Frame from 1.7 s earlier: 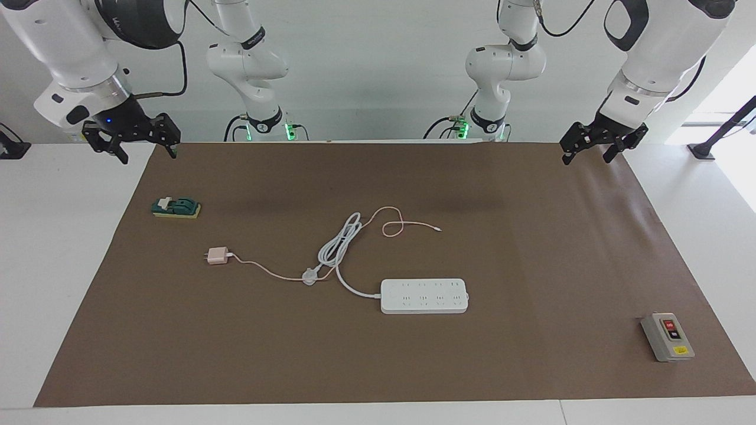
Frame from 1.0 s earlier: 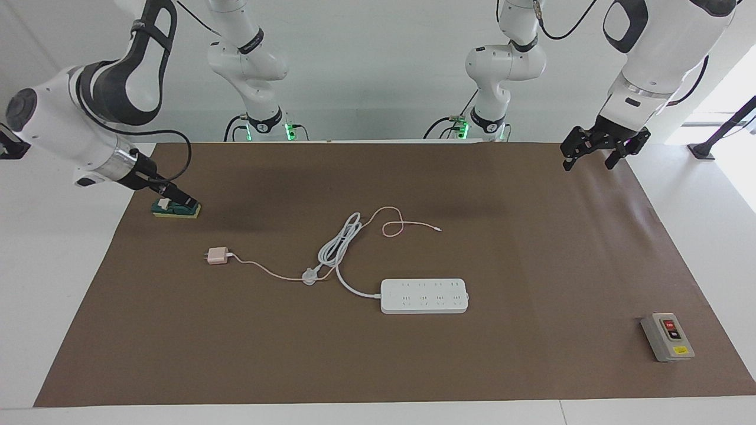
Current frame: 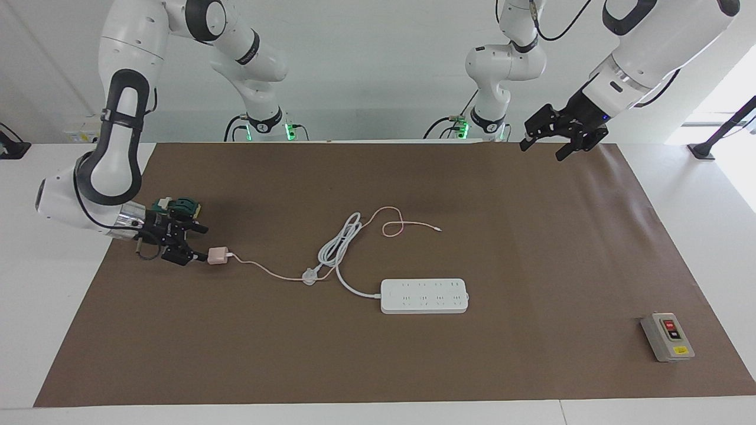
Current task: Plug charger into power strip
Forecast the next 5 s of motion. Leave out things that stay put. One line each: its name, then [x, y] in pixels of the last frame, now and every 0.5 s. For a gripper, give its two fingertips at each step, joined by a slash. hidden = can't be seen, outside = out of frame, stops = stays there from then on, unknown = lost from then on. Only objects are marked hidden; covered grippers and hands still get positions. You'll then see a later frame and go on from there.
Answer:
pink charger with cable: [217, 255] [217, 255] [217, 255] [217, 255] [220, 254] [241, 241] [273, 224] [330, 214] [382, 205] [399, 202] [406, 200]
robot's left gripper: [526, 147]/[559, 156] [491, 163]/[510, 179] [489, 177]/[491, 201] [477, 193]/[470, 215] [470, 191]/[463, 212] [460, 171]/[454, 194] [449, 169]/[445, 191] [452, 192]/[445, 212] [441, 192]/[433, 212] [433, 195]/[426, 214] [430, 197]/[424, 216]
robot's right gripper: [207, 233]/[207, 258] [212, 239]/[213, 265] [216, 246]/[216, 272] [219, 251]/[219, 269] [220, 254]/[220, 268] [236, 243]/[238, 257] [279, 217]/[282, 233] [334, 208]/[338, 225] [382, 201]/[385, 217] [400, 196]/[404, 211] [404, 193]/[409, 208]

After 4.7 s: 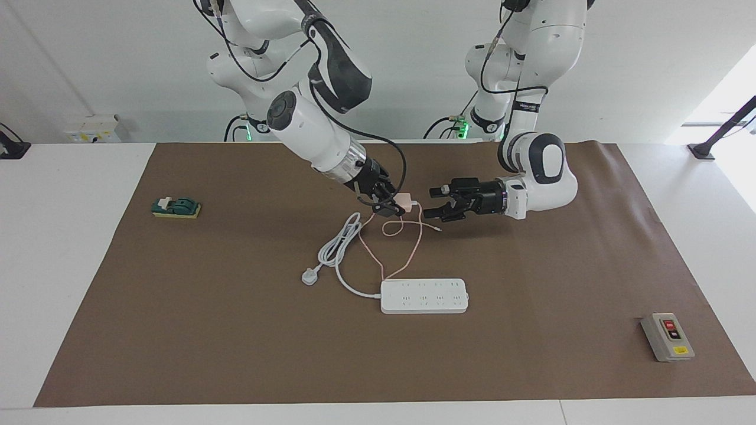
robot's left gripper: [433, 196]/[426, 215] [429, 197]/[423, 217] [427, 195]/[422, 217] [418, 189]/[413, 214] [417, 187]/[412, 213] [419, 189]/[414, 215] [420, 191]/[414, 216] [418, 191]/[413, 216] [416, 189]/[411, 213] stops

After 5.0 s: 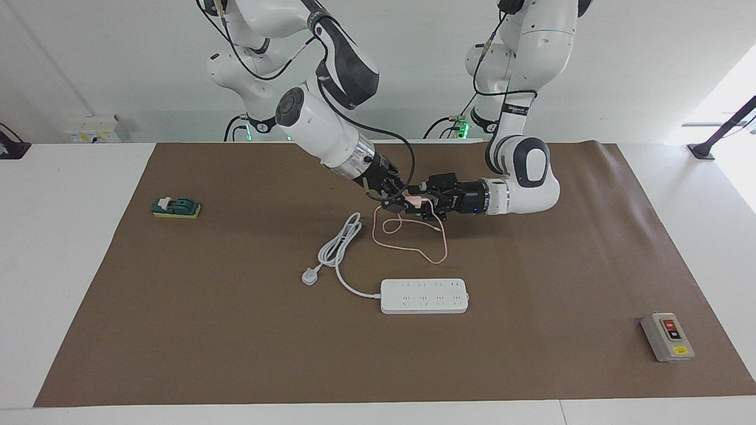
pink charger with cable: [411, 199] [411, 199] [413, 200] [422, 205] [446, 214] [492, 194] [540, 182] [555, 184] [553, 186] [521, 200] [487, 222]
robot's left gripper: [412, 190]/[408, 210] [408, 194]/[407, 203] [408, 194]/[406, 203] [421, 203]/[420, 210] [439, 212]/[441, 218] [487, 189]/[494, 193] [533, 181]/[542, 183] [549, 184]/[558, 183] [552, 184]/[560, 179] [521, 205]/[524, 196] [485, 230]/[484, 219]
robot's right gripper: [407, 193]/[411, 209] [407, 194]/[411, 209] [403, 186]/[409, 214] [390, 194]/[393, 223] [338, 208]/[336, 240] [296, 207]/[304, 234] [254, 205]/[277, 223] [195, 204]/[231, 207] [161, 175]/[204, 175] [154, 155]/[197, 155] [154, 155]/[197, 155]

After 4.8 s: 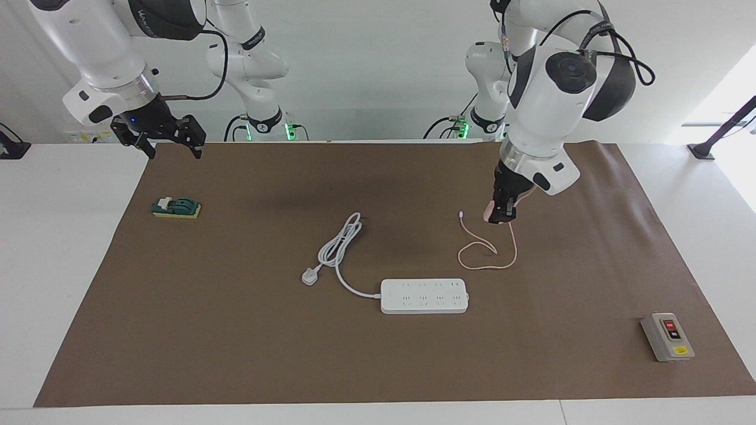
pink charger with cable: [494, 212] [478, 236] [462, 253] [452, 267] [456, 273] [461, 279] stops
robot's left gripper: [497, 219]/[497, 209] [478, 245]/[476, 235] [455, 268]/[453, 258] [455, 274]/[453, 263] [458, 282]/[456, 271] [464, 287]/[461, 276] stops

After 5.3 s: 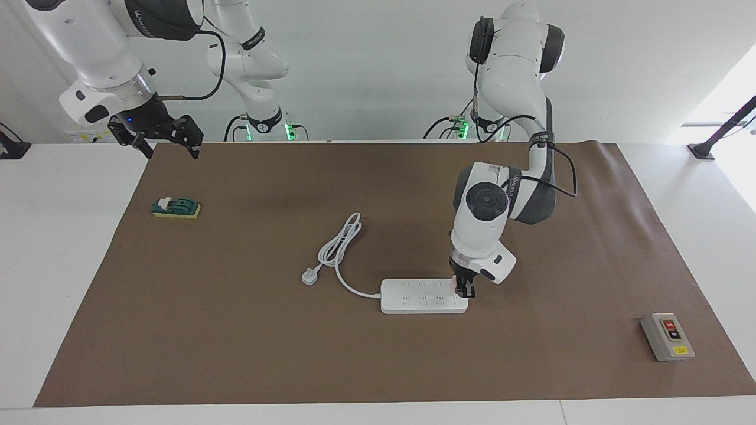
robot's left gripper: [460, 290]/[458, 280] [459, 289]/[456, 278] [457, 286]/[455, 276] [456, 287]/[455, 276] [456, 288]/[454, 277] [456, 288]/[454, 277] [471, 276]/[465, 244] [479, 264]/[492, 236] [526, 231]/[555, 214] [602, 161]/[637, 152] [608, 133]/[643, 124]

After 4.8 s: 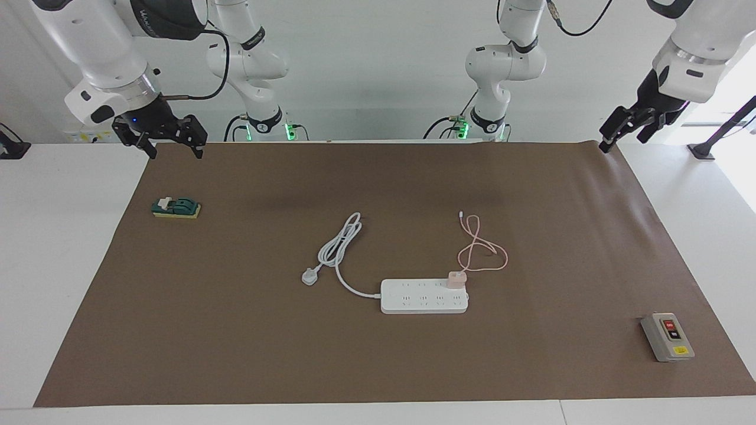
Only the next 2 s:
robot's left gripper: [609, 133]/[644, 124] [598, 136]/[634, 128] [567, 145]/[603, 139] [564, 147]/[603, 144] [567, 156]/[605, 153]

